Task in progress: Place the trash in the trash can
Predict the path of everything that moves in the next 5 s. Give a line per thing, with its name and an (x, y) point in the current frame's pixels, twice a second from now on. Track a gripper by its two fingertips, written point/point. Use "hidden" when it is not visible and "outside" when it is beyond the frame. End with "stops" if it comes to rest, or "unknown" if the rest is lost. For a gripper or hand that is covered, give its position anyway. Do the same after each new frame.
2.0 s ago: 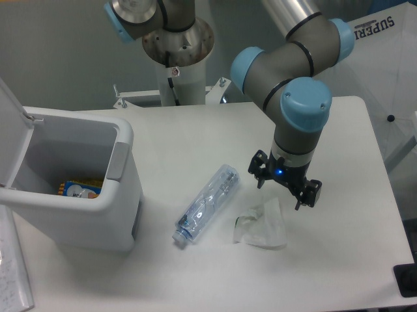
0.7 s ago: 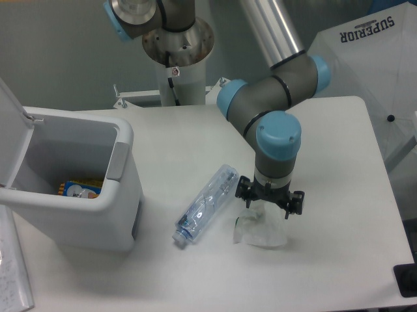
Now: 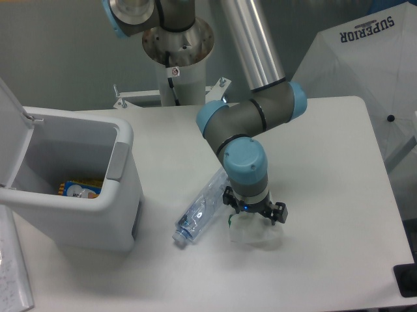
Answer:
crumpled white plastic wrapper: (256, 226) (256, 226) (257, 231) (261, 232) (233, 225) (170, 196) (76, 165) (51, 165) (69, 178) (84, 189) (84, 189)
gripper: (275, 221)/(241, 210) (274, 222)/(248, 213) (264, 220)/(264, 220) (272, 220)/(272, 220) (237, 213)/(237, 213) (181, 191)/(181, 191) (94, 160)/(94, 160) (69, 159)/(40, 148) (79, 158)/(29, 138) (155, 172)/(101, 158) (219, 224)/(171, 216)

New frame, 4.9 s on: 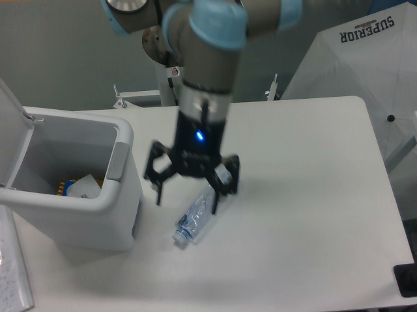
clear plastic bottle: (207, 205) (207, 205) (207, 205) (207, 205) (207, 205) (207, 205) (207, 205) (207, 205) (207, 204) (215, 214) (219, 229)
gripper: (213, 209)/(163, 201) (234, 244)/(189, 236) (226, 243)/(187, 234) (222, 246)/(185, 237) (214, 249)/(180, 235) (201, 250)/(169, 233) (197, 247)/(166, 230) (194, 247)/(170, 233) (181, 241)/(181, 241) (190, 247)/(190, 247) (197, 273)/(197, 273)

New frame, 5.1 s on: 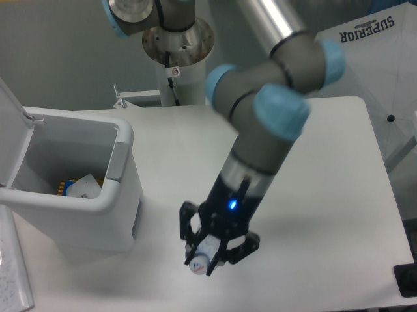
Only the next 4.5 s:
clear plastic bottle: (220, 232) (192, 209) (117, 174) (66, 147) (45, 142) (58, 152) (77, 160) (96, 167) (104, 170) (104, 170)
gripper: (197, 271)/(197, 271) (172, 232)/(172, 232) (94, 173)/(94, 173) (10, 112)/(10, 112) (4, 123)/(4, 122) (39, 157)/(13, 103) (74, 158)/(44, 106) (204, 199)/(161, 159) (282, 245)/(234, 220) (321, 236)/(275, 219)

